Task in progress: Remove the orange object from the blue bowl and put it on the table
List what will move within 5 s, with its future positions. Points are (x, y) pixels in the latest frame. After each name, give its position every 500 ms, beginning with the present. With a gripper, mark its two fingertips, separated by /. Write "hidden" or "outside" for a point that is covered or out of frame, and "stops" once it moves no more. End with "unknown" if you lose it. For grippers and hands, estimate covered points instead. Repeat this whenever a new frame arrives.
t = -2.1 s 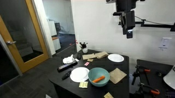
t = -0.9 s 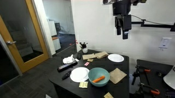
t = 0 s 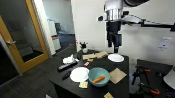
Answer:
gripper: (110, 47)/(115, 52) (110, 48)/(116, 53) (107, 50)/(113, 56) (103, 56)/(110, 62) (100, 63)/(107, 69) (99, 68)/(106, 74) (98, 71)/(105, 77) (98, 73)/(105, 79) (98, 75)/(105, 81) (97, 76)/(104, 83) (98, 80)/(101, 83)

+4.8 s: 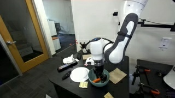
orange cylindrical object: (99, 79) (100, 80) (98, 80) (99, 71) (100, 62) (101, 55) (106, 53) (109, 53) (111, 53) (112, 54) (114, 57)
gripper: (98, 78)/(103, 83) (99, 81)/(100, 82) (98, 80)/(99, 81) (95, 74)/(96, 76) (96, 64)/(97, 65) (100, 55)/(101, 56) (106, 53)/(106, 54) (109, 54)/(109, 55) (111, 53)/(110, 54) (112, 54)/(112, 55) (113, 57)/(113, 58)

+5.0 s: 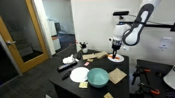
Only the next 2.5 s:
orange cylindrical object: (114, 57) (113, 60) (113, 63) stops
gripper: (113, 57)/(113, 58) (113, 60)/(113, 62) (113, 62)/(113, 63) (111, 59)/(110, 63) (109, 52)/(108, 57) (110, 44)/(109, 49)

